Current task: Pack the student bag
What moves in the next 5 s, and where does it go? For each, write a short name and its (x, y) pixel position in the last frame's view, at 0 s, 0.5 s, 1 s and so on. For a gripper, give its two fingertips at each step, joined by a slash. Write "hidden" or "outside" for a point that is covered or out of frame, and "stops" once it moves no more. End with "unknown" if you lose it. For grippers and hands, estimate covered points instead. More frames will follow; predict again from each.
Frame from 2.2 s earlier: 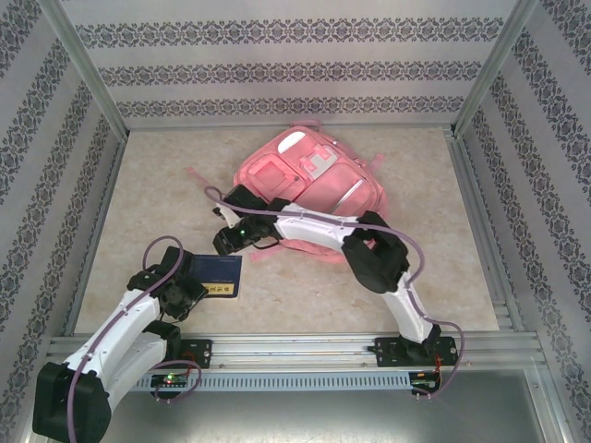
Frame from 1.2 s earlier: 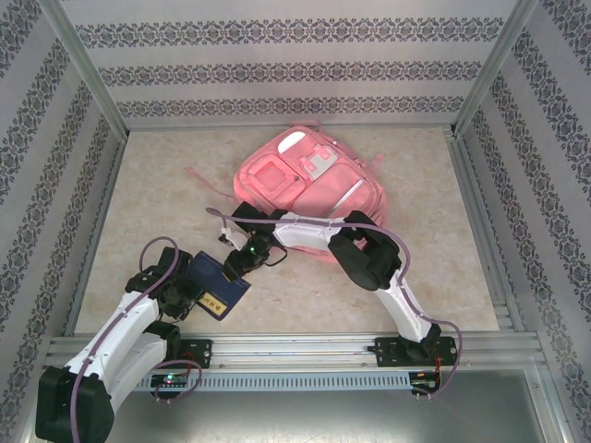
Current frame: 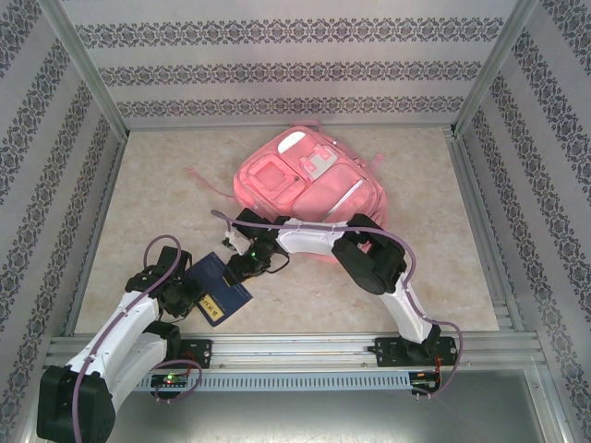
navy blue book with yellow label: (218, 289) (216, 288) (217, 287) (225, 270) (235, 246) (237, 231) (238, 219) (239, 216) (243, 221) (249, 226) (250, 225)
robot's left gripper: (197, 305)/(204, 297) (197, 305)/(204, 297) (199, 303)/(206, 296) (206, 298)/(216, 287) (220, 258)/(233, 248) (228, 244)/(243, 236) (243, 226)/(246, 220) (246, 222)/(246, 221) (248, 226)/(249, 224) (249, 229)/(249, 226) (247, 224)/(247, 222)
robot's right gripper: (229, 284)/(239, 281) (221, 276)/(230, 276) (219, 278)/(228, 279) (232, 283)/(235, 283) (245, 252)/(247, 251) (244, 240)/(245, 240) (245, 226)/(246, 226) (248, 223)/(249, 224) (248, 230)/(249, 231) (258, 233)/(259, 234) (265, 236)/(265, 236)

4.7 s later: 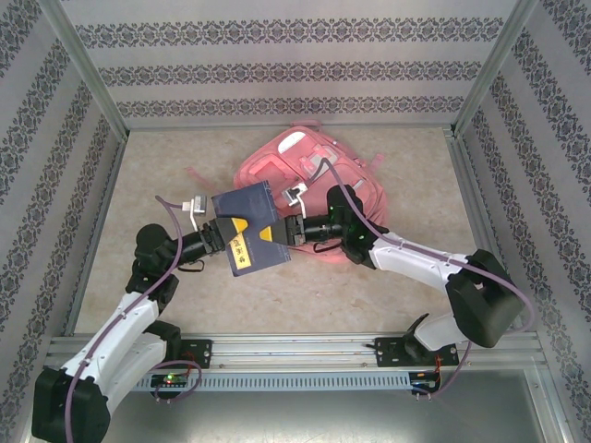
navy blue book with yellow label: (251, 228) (250, 223) (243, 214) (232, 206) (242, 207) (297, 198) (380, 201) (407, 227) (408, 230) (413, 229) (382, 226)
robot's left gripper: (246, 227)/(247, 224) (248, 222)/(248, 222) (231, 208)/(231, 207) (222, 206)/(221, 205) (221, 207)/(221, 206) (249, 213)/(254, 209) (308, 206)/(324, 209) (334, 201)/(349, 205) (342, 210)/(345, 211) (335, 189)/(335, 189) (319, 167)/(319, 167)
robot's right gripper: (261, 235)/(262, 235) (266, 235)/(267, 235) (260, 226)/(265, 229) (247, 215)/(249, 217) (242, 217)/(242, 218) (305, 200)/(306, 201) (386, 218)/(388, 219) (405, 237)/(408, 238) (405, 241)/(408, 242) (416, 240)/(419, 242) (382, 233)/(384, 235)

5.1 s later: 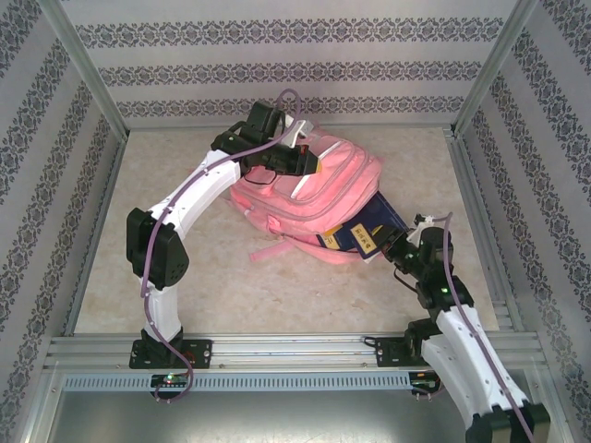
navy blue book with yellow label: (371, 225) (355, 218) hidden hidden hidden hidden hidden hidden hidden hidden hidden
pink backpack: (310, 193) (310, 194) (310, 194) (308, 193) (308, 194) (306, 197) (292, 201) (278, 204) (283, 209) (294, 206) (294, 206)
robot's left gripper: (319, 169)/(320, 169) (318, 169)/(318, 169) (317, 165)/(317, 165) (313, 162)/(313, 162) (311, 163)/(311, 163) (316, 187)/(316, 187) (303, 217)/(303, 217) (302, 218)/(302, 218) (315, 206)/(315, 205) (321, 202)/(329, 196) (272, 186)/(282, 178)
robot's right gripper: (375, 230)/(376, 232) (358, 215)/(358, 217) (319, 190)/(320, 192) (317, 184)/(327, 200) (343, 206)/(354, 222) (394, 226)/(402, 236) (375, 235)/(380, 241) (338, 206)/(343, 211) (348, 183)/(361, 190) (310, 246)/(322, 244) (293, 278)/(314, 274)

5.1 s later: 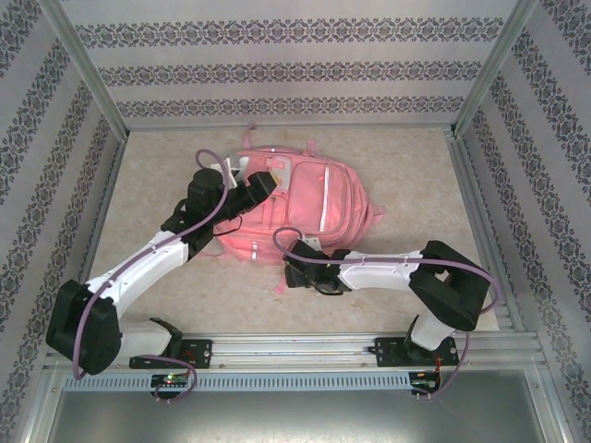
pink backpack: (294, 206) (294, 206) (294, 206) (294, 206) (294, 206) (294, 206) (293, 206) (290, 205) (282, 201) (274, 195) (265, 193)
robot's left gripper: (266, 188)/(277, 180) (252, 199)/(262, 191) (247, 205)/(257, 196) (242, 207)/(253, 198) (239, 215)/(250, 207) (229, 258)/(245, 245) (240, 259)/(253, 248) (236, 247)/(236, 247) (219, 237)/(220, 236) (200, 218)/(212, 206) (223, 251)/(234, 240)
robot's right gripper: (293, 275)/(313, 272) (300, 267)/(313, 268) (321, 269)/(323, 269) (289, 275)/(301, 271) (294, 268)/(301, 267) (297, 268)/(299, 267) (296, 268)/(297, 268) (299, 271)/(300, 271) (323, 268)/(325, 268) (286, 263)/(287, 262) (261, 262)/(262, 261)

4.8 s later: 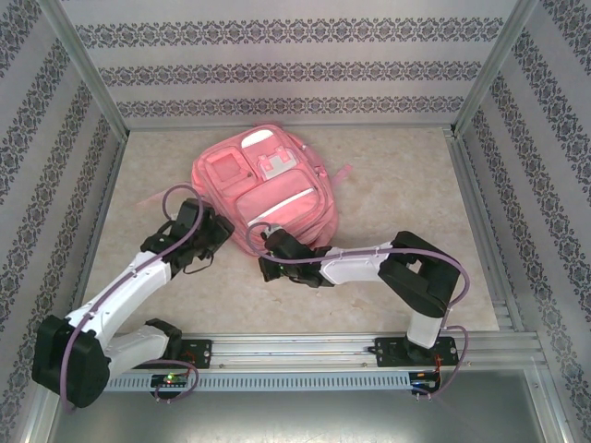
pink backpack: (265, 193) (265, 193) (264, 193) (260, 194) (245, 195) (238, 195) (236, 195) (236, 195) (236, 196) (255, 200) (265, 204)
robot's left gripper: (217, 240)/(228, 228) (238, 248)/(246, 240) (244, 242)/(244, 242) (232, 241)/(232, 241) (209, 237)/(209, 237) (191, 261)/(203, 248) (209, 255)/(218, 244) (216, 250)/(216, 249) (217, 247)/(217, 247) (224, 248)/(225, 248) (222, 247)/(235, 239)
robot's right gripper: (263, 262)/(264, 261) (260, 262)/(261, 261) (266, 263)/(267, 262) (290, 254)/(291, 254) (278, 260)/(279, 260) (237, 264)/(238, 264) (235, 265)/(236, 264) (246, 264)/(247, 264) (283, 244)/(284, 244) (291, 261)/(292, 260) (268, 272)/(269, 272)

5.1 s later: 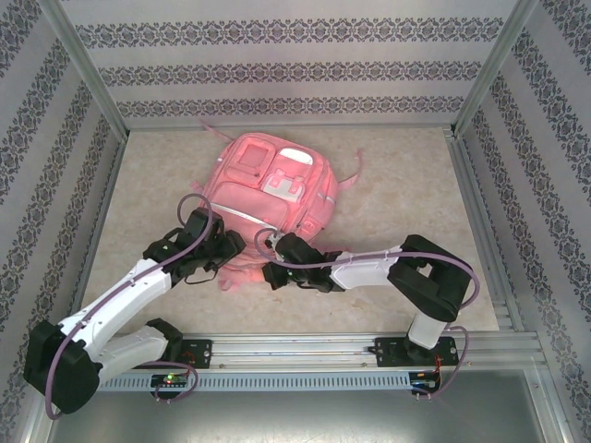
pink backpack: (267, 205) (267, 205) (267, 205) (266, 204) (269, 204) (277, 208) stops
robot's left gripper: (229, 254)/(241, 245) (240, 261)/(249, 251) (242, 257)/(242, 257) (237, 256)/(237, 256) (243, 257)/(243, 256) (291, 261)/(291, 261) (273, 237)/(301, 239) (183, 218)/(220, 222) (155, 228)/(189, 223) (168, 208)/(200, 206) (166, 220)/(198, 218)
robot's right gripper: (265, 272)/(266, 271) (261, 269)/(262, 269) (268, 268)/(269, 268) (302, 254)/(303, 254) (315, 236)/(328, 238) (352, 225)/(377, 234) (351, 214)/(382, 219) (362, 205)/(396, 203) (397, 214)/(431, 218) (390, 202)/(421, 205) (388, 197)/(420, 200)

